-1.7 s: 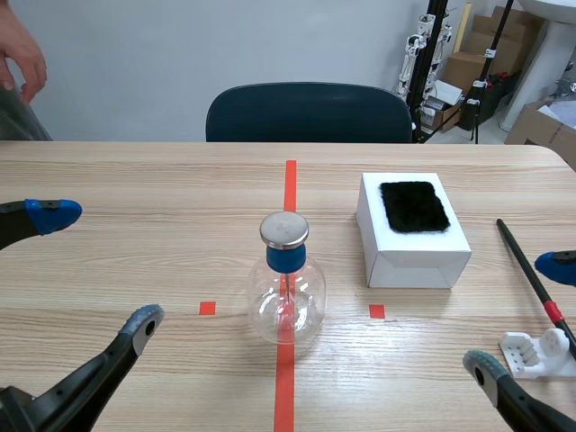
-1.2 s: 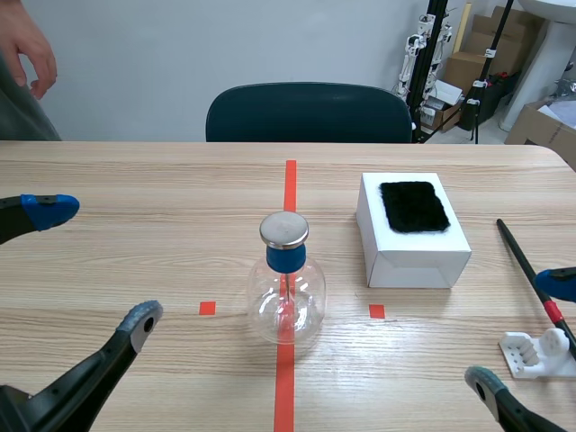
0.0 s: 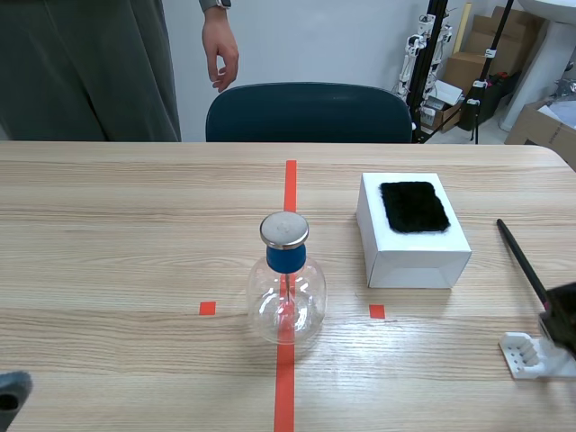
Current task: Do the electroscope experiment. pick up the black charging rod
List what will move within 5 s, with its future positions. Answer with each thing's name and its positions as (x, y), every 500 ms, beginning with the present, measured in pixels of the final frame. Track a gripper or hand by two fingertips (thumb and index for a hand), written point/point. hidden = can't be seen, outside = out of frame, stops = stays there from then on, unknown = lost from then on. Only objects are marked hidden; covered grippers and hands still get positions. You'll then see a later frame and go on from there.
black charging rod with red band: (541, 292) (541, 292) (541, 292) (541, 292) (541, 292) (541, 292) (540, 293) (537, 298) (532, 299) (528, 296) (535, 276)
human hand on the left: outside outside (76, 97)/(73, 111) (157, 58)/(154, 69) (218, 50)/(216, 62) (268, 46)/(267, 59) (289, 41)/(285, 53) (306, 38)/(302, 51) (286, 39)/(282, 51) (226, 46)/(223, 57) (168, 55)/(164, 66)
human hand on the right: (213, 80)/(219, 91) (172, 61)/(178, 76) (288, 73)/(292, 81) (320, 73)/(325, 82) (327, 47)/(329, 61) (416, 40)/(420, 49) (435, 35)/(434, 49) (450, 47)/(450, 60) (433, 56)/(435, 69) (356, 58)/(359, 71) (294, 65)/(300, 77)
robot's left gripper: outside/(14, 371) (15, 276)/(12, 386) (40, 291)/(59, 375) (50, 295)/(78, 366) (57, 309)/(93, 371) (59, 305)/(96, 366) (70, 315)/(100, 390) stops
robot's right gripper: (549, 327)/outside (526, 312)/outside (514, 306)/outside (501, 315)/(572, 310) (501, 309)/(574, 305) (500, 309)/(571, 306) (504, 309)/(565, 306) (514, 312)/(556, 310) (527, 311)/(544, 311) (531, 312)/(540, 312) (542, 313)/(552, 313)

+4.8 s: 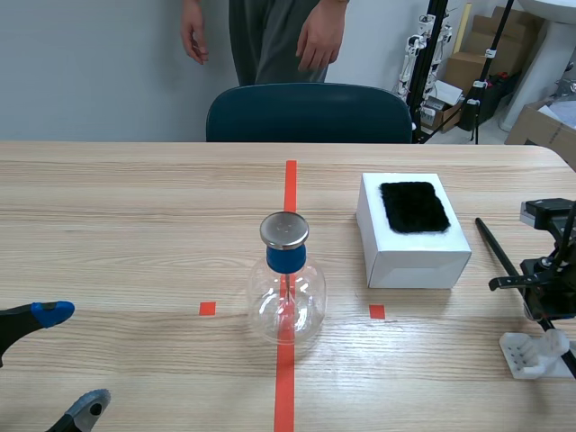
black charging rod with red band: (528, 296) (546, 247) (565, 124) (515, 109) (449, 246) (413, 303) (403, 309) (399, 307) (394, 306) (394, 306) (394, 292)
human hand on the left: (204, 52)/(202, 64) (113, 58)/(108, 70) (48, 64)/(49, 78) outside outside (2, 102)/(4, 112) outside outside outside outside outside
human hand on the right: (298, 55)/(300, 70) (288, 80)/(300, 88) (255, 87)/(267, 97) (211, 95)/(220, 95) (194, 75)/(200, 86) (206, 82)/(211, 93) (154, 89)/(161, 102) (86, 96)/(96, 110) (17, 102)/(32, 118) (93, 91)/(104, 106) (123, 86)/(132, 98)
robot's right gripper: (533, 312)/(542, 311) (562, 280)/(573, 278) outside outside (569, 307)/outside (526, 358)/(535, 341) (501, 346)/(510, 330) stops

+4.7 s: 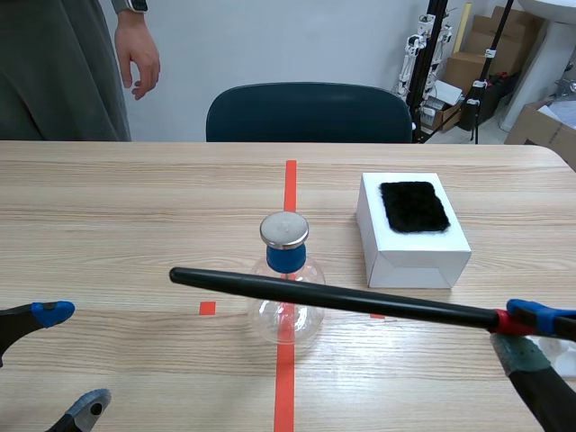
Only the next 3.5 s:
black charging rod with red band: (394, 306) (394, 283) (396, 262) stops
human hand on the right: (128, 86)/(137, 99) (120, 85)/(129, 97) (43, 76)/(60, 90) (6, 72)/(26, 86) (0, 73)/(19, 88) (0, 76)/(18, 91) stops
robot's right gripper: (501, 346)/(510, 330) (499, 324)/(507, 308) (498, 299)/(507, 283) stops

